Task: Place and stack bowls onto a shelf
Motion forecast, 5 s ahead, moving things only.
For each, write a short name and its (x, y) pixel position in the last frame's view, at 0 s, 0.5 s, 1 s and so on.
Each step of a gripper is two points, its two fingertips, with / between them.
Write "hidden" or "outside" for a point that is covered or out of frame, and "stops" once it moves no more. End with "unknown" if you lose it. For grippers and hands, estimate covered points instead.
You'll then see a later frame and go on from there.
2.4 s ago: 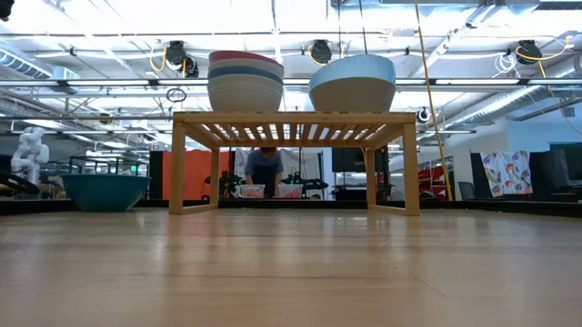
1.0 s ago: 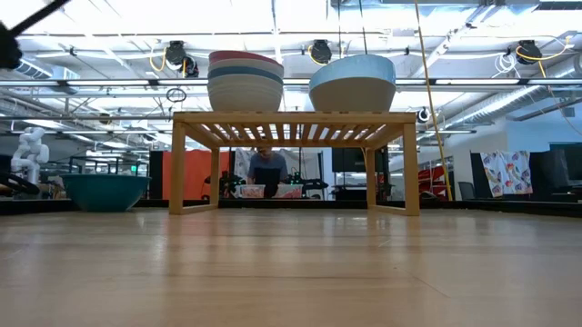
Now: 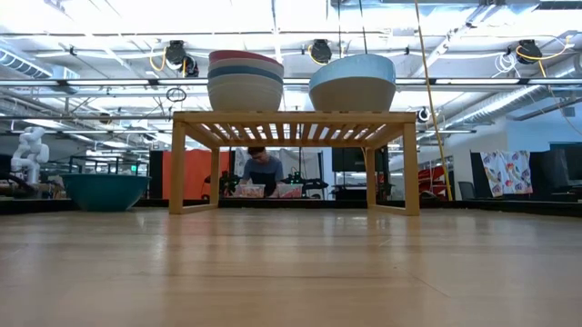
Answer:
pale pink bowl: hidden hidden (298, 2) (335, 17) (340, 41) (339, 57) (340, 61) (340, 62) (341, 56) (343, 58) (344, 69)
robot's left gripper: outside outside (291, 3)/(291, 3) (326, 34)/(326, 33) (314, 61)/(314, 60) (316, 62)/(319, 59) (324, 50)/(327, 47) (323, 52)/(325, 49) (325, 50)/(326, 49) (328, 47)/(331, 43) (328, 48)/(331, 44)

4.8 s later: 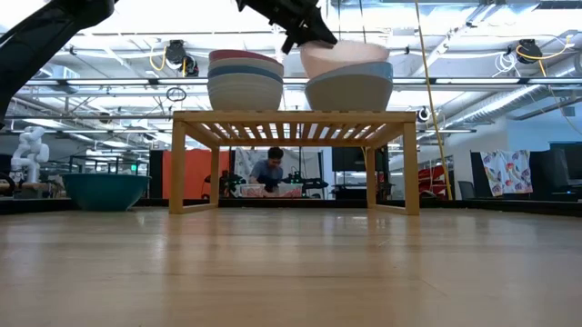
pale pink bowl: (345, 63) (344, 78) stops
robot's left gripper: (332, 40)/(335, 36) (324, 37)/(327, 33) (275, 5)/(277, 2) outside (226, 1)/outside (226, 1)/outside (226, 1)/outside (216, 7)/(218, 5) (195, 35)/(200, 35) (162, 91)/(170, 92) (138, 128)/(147, 129)
robot's right gripper: outside outside outside (324, 43)/(324, 43) (312, 75)/(312, 75) (333, 25)/(333, 25) (355, 38)/(355, 38) (356, 37)/(356, 37) (381, 1)/(381, 1) outside outside

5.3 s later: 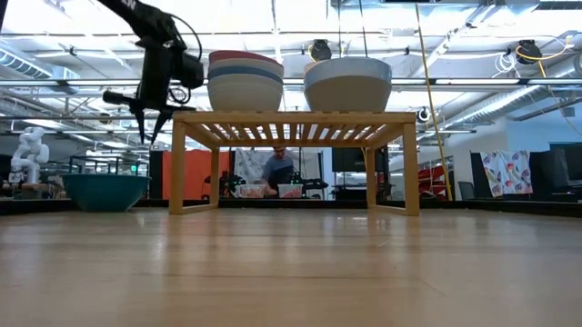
teal bowl: (105, 193) (105, 193) (105, 193) (105, 190) (103, 185) (102, 181) (100, 160) (100, 137) (103, 102) (106, 68) (126, 53)
robot's left gripper: (143, 143)/(152, 144) (138, 165)/(146, 166) (138, 169)/(146, 169) (139, 175)/(147, 175) (137, 187)/(146, 188) (141, 188)/(145, 188) (142, 172)/(144, 172) (136, 121)/(139, 121) (131, 69)/(133, 68) (123, 29)/(123, 27) outside
robot's right gripper: outside outside outside outside outside outside outside outside outside outside (380, 3)/(380, 3)

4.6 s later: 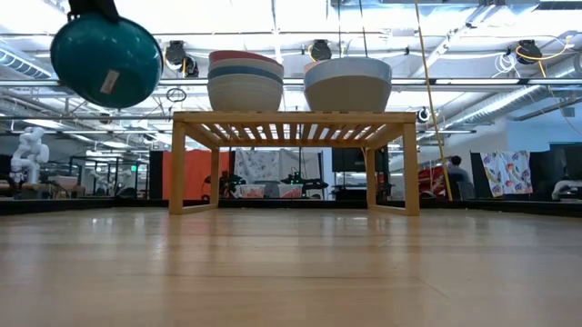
teal bowl: (106, 61) (131, 51) (214, 29) (257, 17) (265, 6) (259, 5) (256, 4) (268, 13) (273, 8) (297, 5) (325, 4)
robot's left gripper: (119, 22)/(119, 19) outside outside outside outside outside outside outside outside outside outside
robot's right gripper: outside (375, 6)/(375, 6) (359, 8)/(359, 8) outside/(357, 4) outside outside outside outside outside outside outside

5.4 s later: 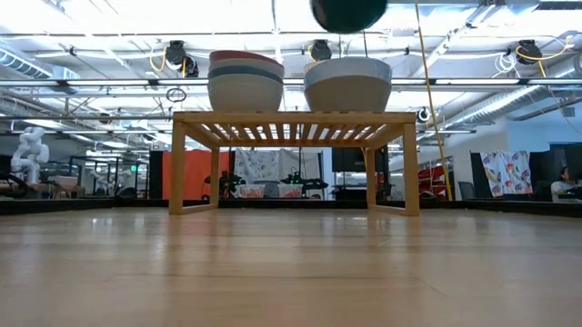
teal bowl: (348, 3) (348, 23) (347, 44) (348, 56) (351, 56) (350, 56) (349, 74) (349, 76) (350, 73) stops
robot's right gripper: outside (372, 12)/(371, 12) (353, 38)/(353, 38) (347, 28)/(345, 25) outside (330, 1)/(330, 1) (322, 28)/(322, 28) (347, 11)/(347, 11) (344, 47)/(344, 47) (339, 44)/(339, 44) outside

